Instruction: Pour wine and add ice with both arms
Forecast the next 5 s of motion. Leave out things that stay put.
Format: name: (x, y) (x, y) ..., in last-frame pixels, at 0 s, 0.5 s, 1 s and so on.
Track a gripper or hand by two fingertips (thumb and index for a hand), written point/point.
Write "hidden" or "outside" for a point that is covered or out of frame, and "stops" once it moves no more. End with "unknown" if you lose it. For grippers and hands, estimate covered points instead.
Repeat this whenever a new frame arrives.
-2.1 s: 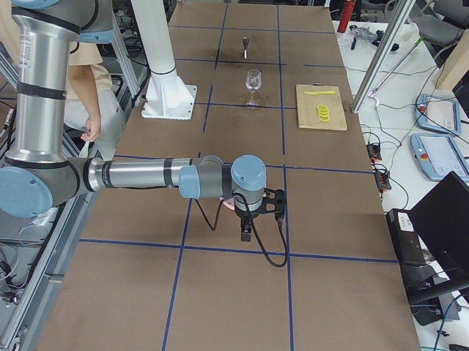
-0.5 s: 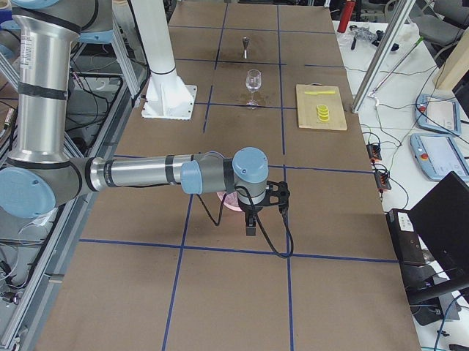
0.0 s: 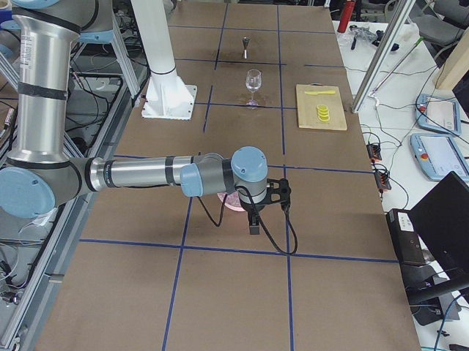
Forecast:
robot's left gripper: outside outside (265, 1)/(261, 7) (259, 16)/(256, 21) (258, 21)/(256, 27) (254, 28)/(251, 34) (248, 32)/(244, 40) (241, 39)/(239, 46) (239, 41)/(238, 48) (242, 42)/(240, 49) (244, 43)/(243, 51)
robot's right gripper: (254, 204)/(255, 230) (255, 203)/(256, 228) (254, 203)/(255, 228) (256, 201)/(257, 226) (257, 201)/(260, 226) stops

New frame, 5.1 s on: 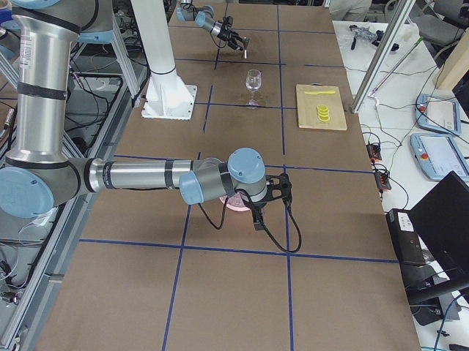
robot's left gripper: (244, 43)/(243, 51) (244, 45)/(243, 53) (244, 47)/(243, 55) (245, 50)/(244, 55) (246, 48)/(246, 54) (247, 48)/(247, 52) (248, 49)/(248, 51) (250, 46)/(250, 48) (250, 47)/(249, 49) (252, 53)/(251, 55) (254, 59)/(252, 62)

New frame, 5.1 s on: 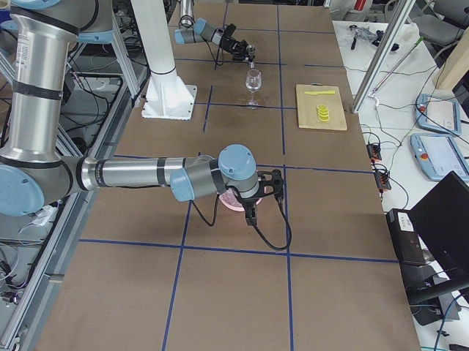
steel jigger: (251, 56) (253, 57) (256, 58) (258, 58) (259, 58) (260, 57) (261, 57) (262, 58) stops
red bottle: (361, 1) (347, 12) (341, 16) stops
robot's left gripper: (254, 60)/(253, 62) (258, 60)/(256, 63) (260, 65)/(258, 68) (261, 64)/(259, 67) (264, 61)/(262, 64) (265, 61)/(262, 65) (265, 61)/(263, 64) (266, 61)/(264, 64) stops
robot's right gripper: (252, 194)/(254, 219) (252, 195)/(252, 221) (250, 197)/(249, 223) (247, 199)/(246, 225) stops

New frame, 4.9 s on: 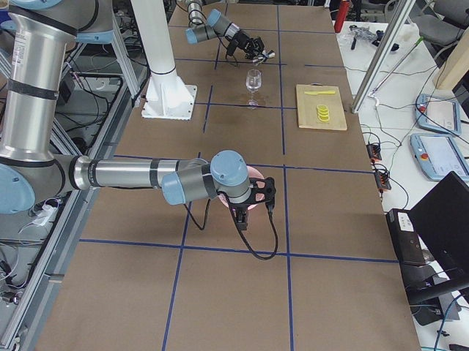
steel jigger: (265, 57) (266, 51) (267, 46) (262, 46) (256, 46) (252, 46) (250, 47) (248, 48) stops
human hand on the left: outside outside outside outside outside outside outside outside (93, 64)/(90, 69) (81, 81)/(78, 88) outside
human hand on the right: outside outside outside outside outside outside outside outside (127, 73)/(131, 75) (113, 101)/(118, 103) (97, 141)/(103, 143)
robot's left gripper: (268, 60)/(266, 62) (270, 53)/(268, 57) (271, 48)/(269, 51) (267, 42)/(265, 45) (262, 45)/(261, 47) (253, 51)/(252, 52) (251, 52)/(249, 53) (250, 53)/(248, 54) (249, 53)/(248, 55) (249, 50)/(244, 56) (243, 44)/(236, 50)
robot's right gripper: (246, 198)/(245, 224) (246, 197)/(245, 223) (249, 193)/(246, 218) (250, 185)/(247, 210) stops

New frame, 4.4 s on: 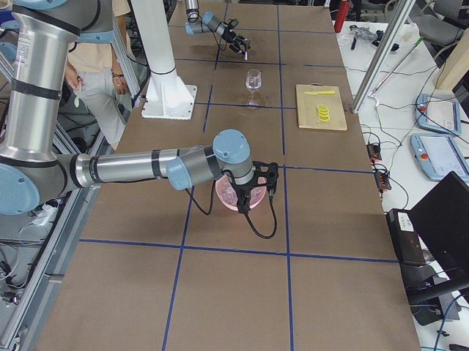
clear ice cube: hidden hidden hidden hidden hidden (238, 195) (238, 195) (238, 195) (239, 193) (243, 183) (254, 151)
human hand on the right: (117, 91)/(122, 94) (101, 131)/(106, 133) (84, 172)/(91, 173) (68, 212)/(76, 212) outside outside outside outside outside outside outside
robot's left gripper: (250, 50)/(245, 56) (245, 46)/(238, 52) (238, 43)/(230, 47) (240, 38)/(232, 42) (251, 35)/(245, 40) (277, 31)/(271, 37) (287, 28)/(281, 35) stops
robot's right gripper: (251, 184)/(248, 209) (251, 184)/(248, 209) (251, 185)/(248, 210) (249, 186)/(246, 210) (248, 176)/(246, 200) (246, 170)/(243, 192) (244, 173)/(241, 193) (245, 178)/(240, 196) (245, 179)/(241, 194) (244, 186)/(243, 190) (255, 165)/(254, 170)

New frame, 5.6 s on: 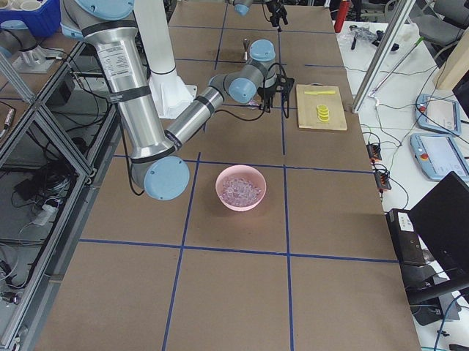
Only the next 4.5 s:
clear ice cube: (267, 111) (261, 95) (255, 80) (249, 64) (251, 67) (253, 70) (255, 74) (256, 77) hidden hidden
robot's left gripper: (286, 27)/(280, 34) (280, 23)/(275, 29) (277, 22)/(274, 27) (275, 21)/(272, 27) (275, 21)/(272, 26) (275, 21)/(273, 26) (276, 20)/(274, 25) (279, 15)/(275, 22) outside outside
robot's right gripper: (270, 107)/(268, 111) (260, 71)/(259, 75) (259, 61)/(258, 65) (253, 62)/(252, 65) (253, 63)/(252, 66) (255, 65)/(254, 69) (257, 62)/(254, 74) (269, 70)/(266, 86) (287, 109)/(290, 126) (288, 146)/(297, 164)

